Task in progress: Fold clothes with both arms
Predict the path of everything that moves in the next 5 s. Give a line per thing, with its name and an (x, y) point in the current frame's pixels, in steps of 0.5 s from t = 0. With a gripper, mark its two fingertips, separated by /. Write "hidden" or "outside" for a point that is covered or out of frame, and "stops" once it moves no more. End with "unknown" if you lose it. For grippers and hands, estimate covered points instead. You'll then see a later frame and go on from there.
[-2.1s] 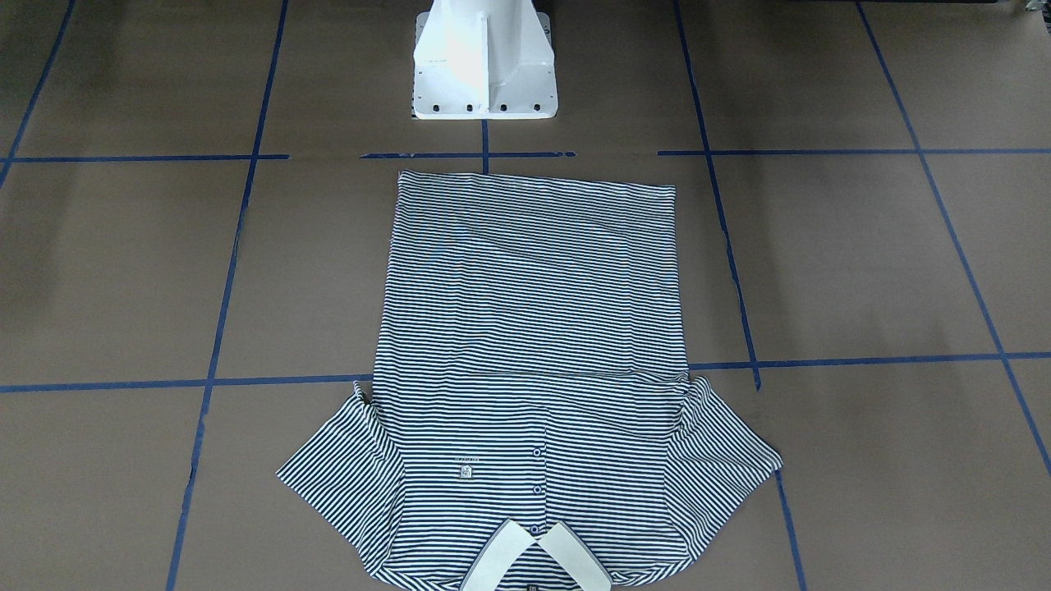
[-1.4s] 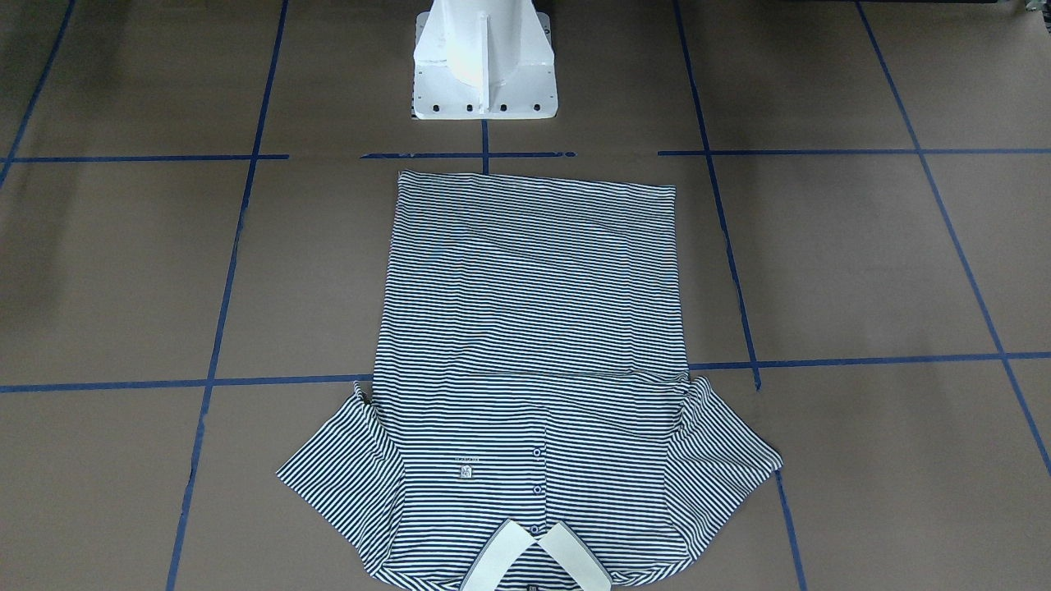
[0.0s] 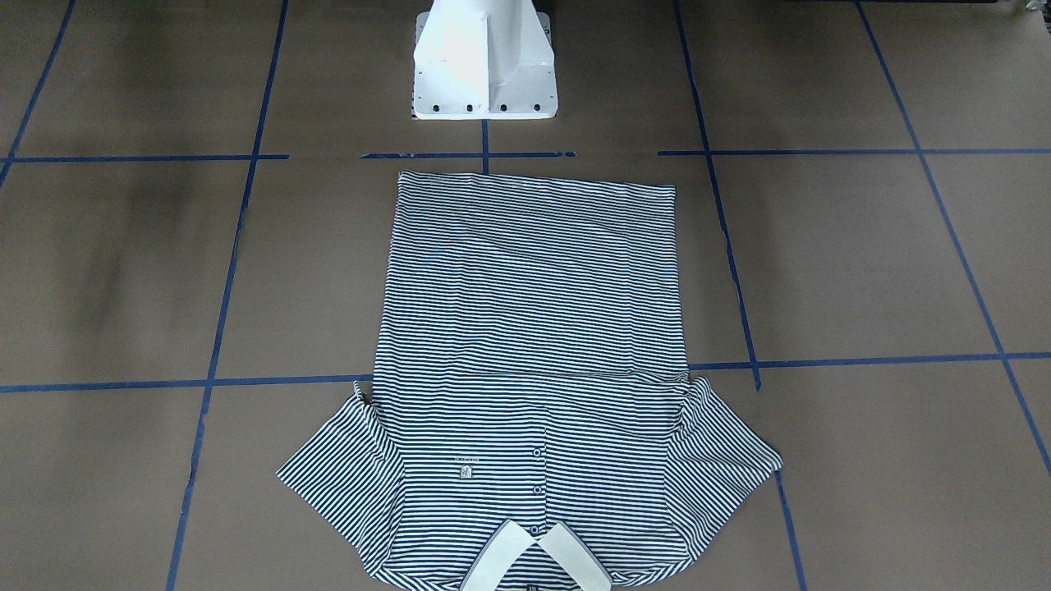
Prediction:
robot's right gripper: outside (248, 442)/(188, 441) (311, 464)/(268, 460) (302, 471)/(261, 465) (306, 474)/(267, 468) (305, 474)/(275, 470) (290, 474)/(286, 474) (311, 477)/(310, 477) (393, 460)/(392, 460) (437, 467)/(437, 466) (463, 472)/(451, 466)

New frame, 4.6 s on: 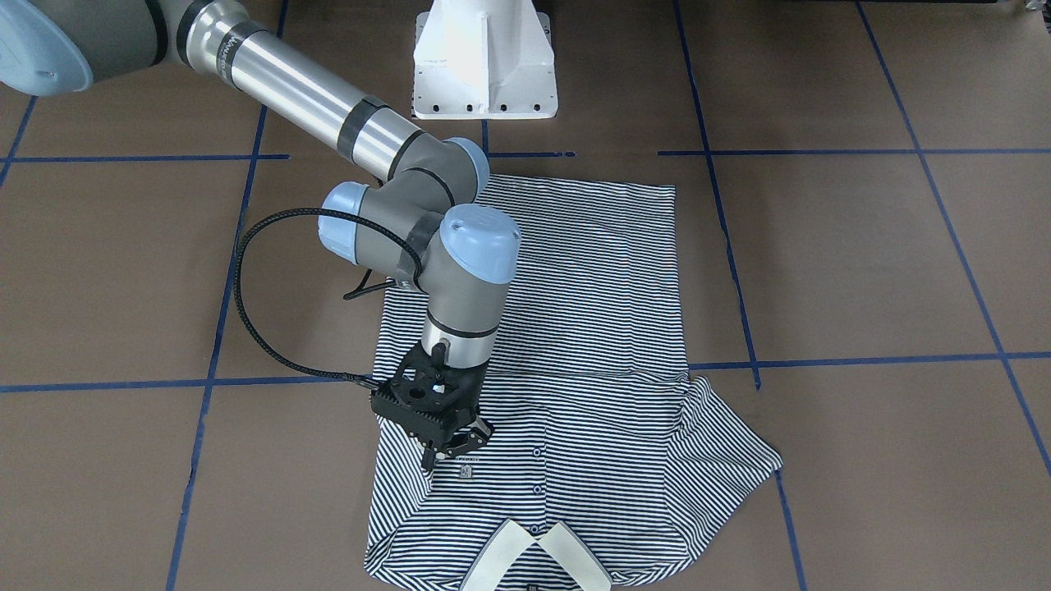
robot's left gripper: outside outside outside outside/(1006, 344) (902, 432)/(829, 415) (815, 447)/(774, 446) (794, 462)/(756, 460) (790, 469)/(753, 467) (788, 470)/(759, 469) (767, 472)/(766, 472) (700, 478)/(698, 478)
robot's right gripper: (443, 467)/(442, 467) (468, 473)/(450, 464) (504, 470)/(435, 450) (398, 474)/(319, 471) (209, 439)/(124, 453) (143, 401)/(57, 418) stops

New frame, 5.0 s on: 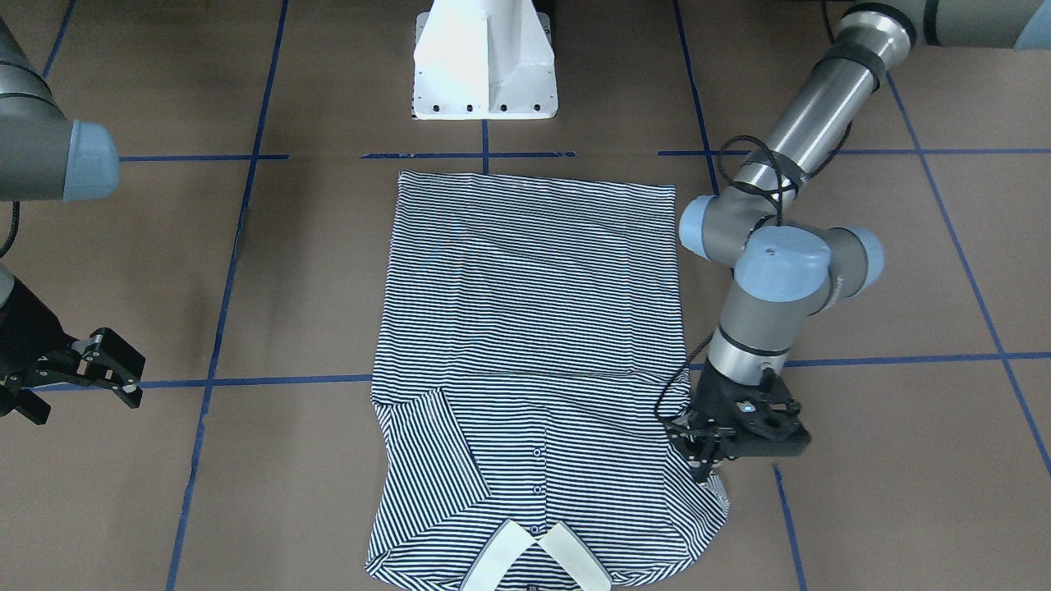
robot's left gripper: (700, 478)/(698, 478) (611, 463)/(609, 463) (609, 453)/(582, 451) (639, 386)/(575, 371) (677, 293)/(620, 272) (719, 231)/(670, 215) (691, 210)/(665, 206) (682, 206)/(661, 203) (679, 203)/(659, 201) stops
robot's right gripper: (137, 402)/(51, 418) (139, 403)/(53, 418) (151, 400)/(66, 414) (296, 321)/(227, 323) (413, 188)/(357, 179) (435, 130)/(388, 123) stops

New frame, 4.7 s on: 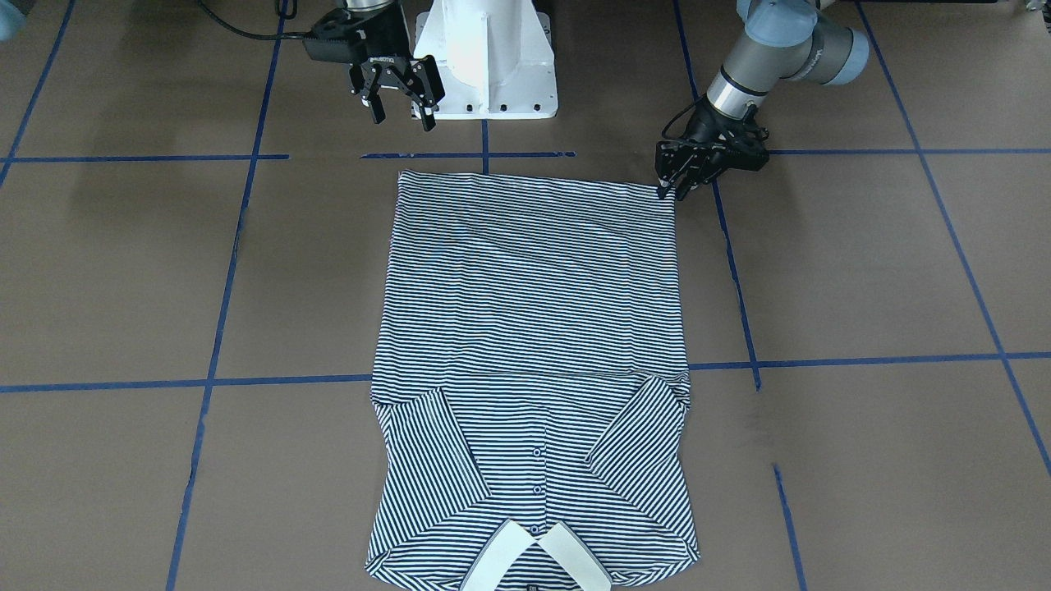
striped polo shirt: (534, 391) (534, 391) (534, 391) (534, 391) (534, 391) (534, 391) (534, 391) (534, 391) (532, 377) (524, 330) (517, 282)
robot's left gripper: (676, 201)/(658, 199) (673, 200)/(659, 198) (664, 198)/(663, 198) (660, 197)/(659, 197) (659, 196)/(658, 196) (658, 196)/(658, 195) (658, 195)/(657, 195) (657, 194)/(656, 194) (655, 192)/(655, 192) (640, 144)/(639, 144) (639, 26)/(638, 26)
robot's right gripper: (430, 130)/(384, 123) (431, 129)/(384, 123) (429, 133)/(383, 126) (420, 155)/(391, 147) (415, 169)/(387, 161) (417, 175)/(390, 167) (424, 181)/(398, 174) (420, 185)/(399, 179) (411, 181)/(410, 181) (388, 148)/(387, 148) (351, 66)/(350, 65)

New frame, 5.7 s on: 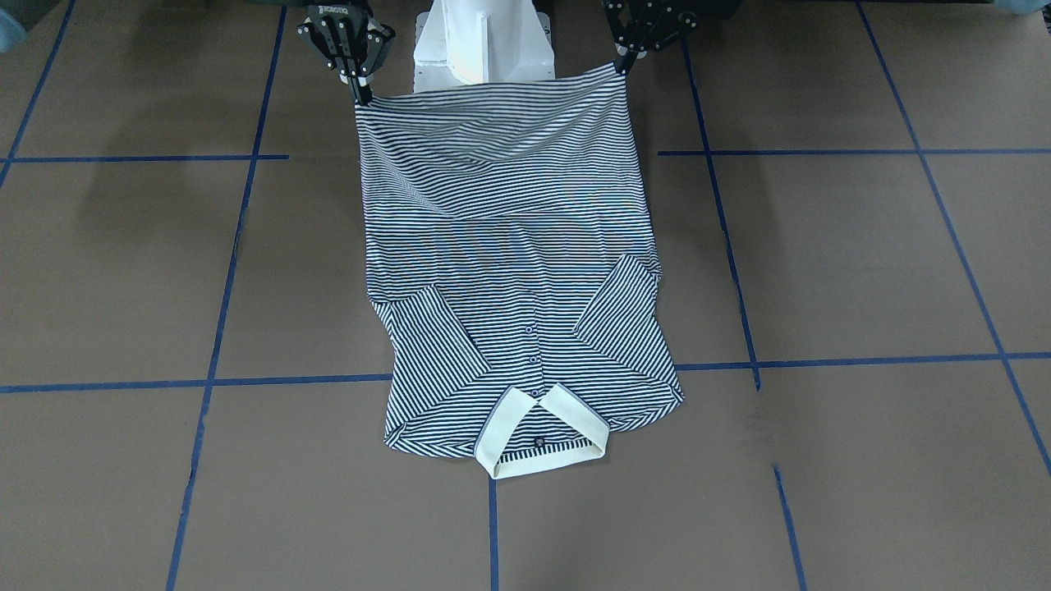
striped polo shirt: (516, 276) (521, 301) (526, 325) (530, 346) stops
robot's left gripper: (619, 75)/(618, 75) (642, 176)/(640, 176) (682, 281)/(681, 281) (696, 367)/(695, 367) (701, 378)/(700, 378) (704, 380)/(703, 380) (705, 380)/(703, 380) (723, 371)/(681, 365) (714, 299)/(656, 285) (672, 247)/(622, 238) (660, 240)/(630, 237)
robot's right gripper: (366, 105)/(364, 105) (366, 209)/(365, 209) (374, 319)/(373, 318) (378, 376)/(377, 376) (367, 390)/(366, 389) (365, 395)/(364, 395) (371, 407)/(369, 407) (383, 413)/(346, 402) (346, 399)/(280, 392) (324, 395)/(258, 390) (323, 395)/(256, 391)

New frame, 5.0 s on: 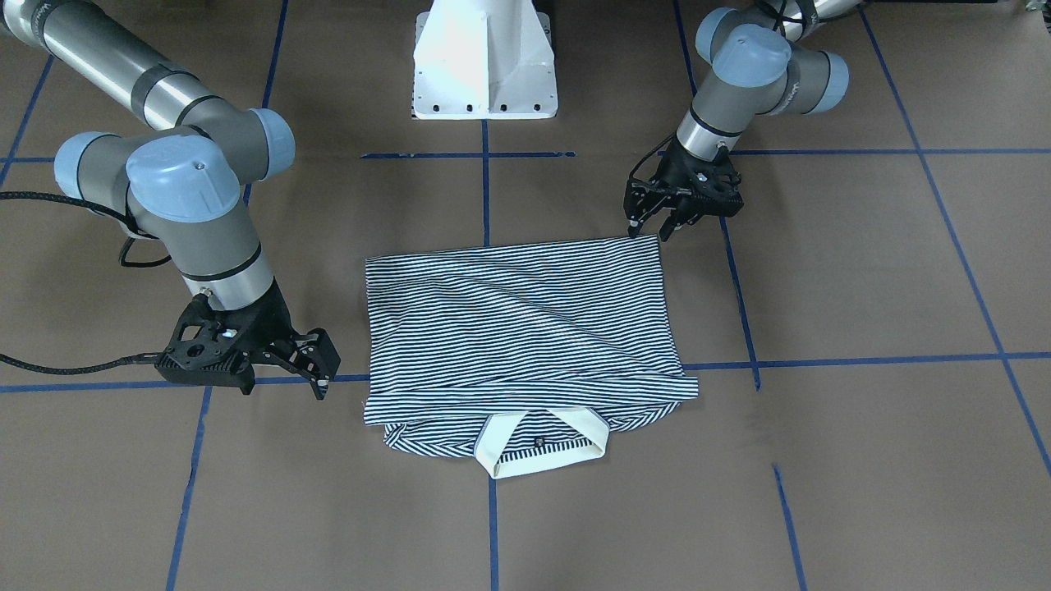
striped polo shirt: (527, 348) (527, 348) (527, 348) (527, 348) (541, 356) (590, 386) (639, 415) (667, 432) stops
robot's left gripper: (660, 240)/(630, 237) (659, 244)/(633, 241) (660, 246)/(634, 244) (653, 248)/(642, 247) (660, 250)/(660, 250) (760, 337)/(759, 337) (820, 499)/(819, 499) (871, 533)/(850, 531) (923, 520)/(845, 503) stops
robot's right gripper: (323, 395)/(256, 391) (321, 395)/(254, 391) (319, 395)/(252, 391) (319, 395)/(252, 391) (319, 395)/(252, 391) (319, 396)/(252, 391) (320, 396)/(253, 391) (344, 401)/(279, 393) (454, 428)/(399, 408) (530, 431)/(484, 411) (546, 425)/(504, 406)

